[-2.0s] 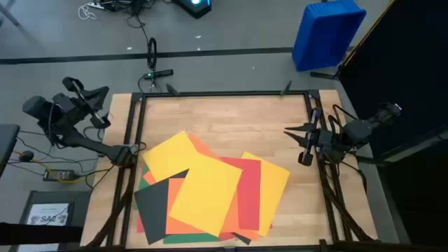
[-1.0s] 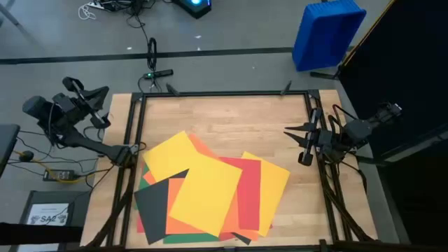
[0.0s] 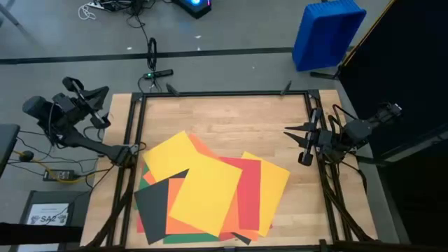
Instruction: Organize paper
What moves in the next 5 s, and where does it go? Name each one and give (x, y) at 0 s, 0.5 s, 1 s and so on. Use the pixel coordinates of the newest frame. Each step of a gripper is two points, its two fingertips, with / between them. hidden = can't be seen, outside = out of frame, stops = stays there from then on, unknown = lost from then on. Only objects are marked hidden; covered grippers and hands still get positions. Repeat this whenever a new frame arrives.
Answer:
robot's right gripper: (284, 131)/(285, 129) (285, 131)/(285, 129) (285, 131)/(285, 129) (285, 131)/(285, 129) (284, 131)/(285, 129) (285, 131)/(285, 129) (284, 131)/(285, 129) (285, 131)/(285, 129) (285, 131)/(285, 129) (284, 132)/(285, 130) (312, 116)/(313, 114)

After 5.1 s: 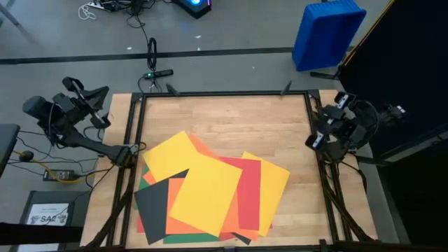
yellow paper sheet: (255, 193) (255, 193) (255, 193) (255, 193) (255, 193) (255, 193) (254, 191) (254, 188) (253, 185) stops
red paper sheet: (235, 193) (235, 193) (235, 193) (235, 193) (235, 193) (235, 193) (235, 191) (235, 189) (235, 186) stops
robot's right gripper: (314, 111)/(315, 109) (290, 87)/(291, 85) (229, 102)/(229, 101) (223, 131)/(223, 129) (232, 153)/(233, 148) (228, 172)/(229, 159) (228, 177)/(229, 165) (228, 174)/(229, 162) (228, 173)/(229, 165) (224, 168)/(225, 161) (229, 163)/(232, 152)

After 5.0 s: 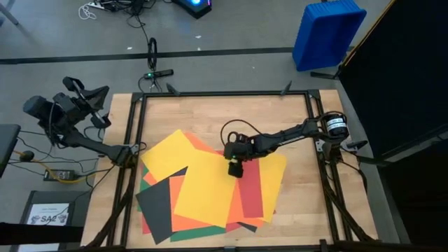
yellow paper sheet: (254, 182) (253, 183) (252, 183) (252, 183) (252, 183) (252, 184) (252, 186) (252, 190) (251, 196) stops
red paper sheet: (236, 184) (235, 185) (234, 185) (234, 185) (234, 185) (234, 185) (234, 187) (234, 190) (233, 193) stops
robot's left gripper: (110, 87)/(110, 87) (110, 87)/(110, 87) (101, 84)/(101, 84) (71, 74)/(71, 74) (151, 101)/(151, 101) (193, 146)/(193, 146) (199, 167)/(199, 167) (202, 173)/(202, 173) stops
robot's right gripper: (229, 163)/(232, 152) (232, 164)/(235, 153) (230, 164)/(233, 154) (229, 164)/(232, 154) (229, 164)/(232, 154) (232, 170)/(234, 160) (232, 170)/(234, 161) (232, 172)/(234, 164) (231, 176)/(233, 167) (226, 180)/(227, 172) (231, 183)/(231, 176)

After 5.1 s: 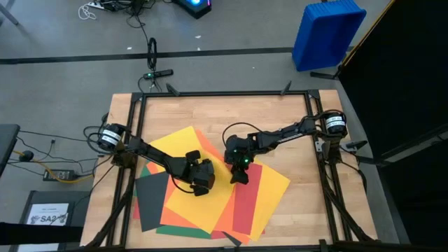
robot's right gripper: (231, 183)/(231, 176) (235, 184)/(235, 177) (233, 182)/(233, 174) (226, 175)/(227, 168) (225, 170)/(226, 162) (225, 167)/(227, 158) (227, 164)/(229, 155) (224, 172)/(224, 163) (225, 175)/(224, 167) (225, 172)/(226, 164) (228, 169)/(230, 164)

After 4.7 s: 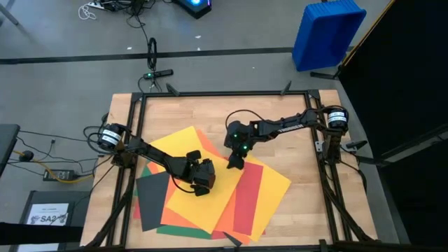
robot's left gripper: (204, 173)/(204, 173) (204, 173)/(204, 173) (204, 174)/(204, 174) (205, 174)/(205, 174) (206, 174)/(206, 174) (206, 174)/(206, 174) (206, 174)/(206, 174) (206, 174)/(206, 174) (206, 174)/(206, 174) (206, 160)/(206, 160) (202, 149)/(203, 151)
robot's right gripper: (227, 168)/(229, 162) (233, 169)/(235, 164) (233, 170)/(235, 162) (232, 173)/(235, 165) (231, 176)/(233, 169) (226, 177)/(226, 171) (227, 176)/(227, 171) (224, 175)/(225, 170) (224, 171)/(224, 171) stops

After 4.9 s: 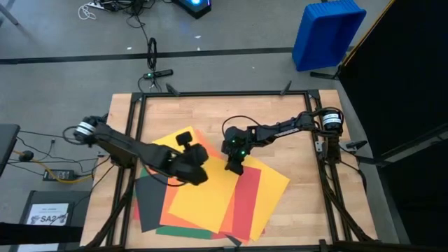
yellow paper sheet: (205, 190) (205, 190) (205, 190) (205, 190) (205, 190) (205, 190) (204, 190) (207, 186) (213, 179) (226, 167) (242, 154)
robot's left gripper: (205, 150)/(205, 151) (193, 145)/(196, 152) (187, 150)/(191, 157) (189, 155)/(193, 160) (193, 154)/(196, 158) (198, 158)/(200, 161) (202, 162)/(202, 162) (208, 160)/(208, 160) (210, 152)/(210, 152) (213, 137)/(213, 137) (211, 130)/(211, 130)
robot's right gripper: (225, 169)/(225, 169) (225, 168)/(225, 168) (225, 169)/(225, 169) (225, 169)/(225, 169) (225, 169)/(225, 169) (225, 169)/(225, 169) (223, 168)/(223, 168) (222, 163)/(222, 163) (226, 152)/(226, 152) (230, 137)/(230, 137) (244, 122)/(244, 122)

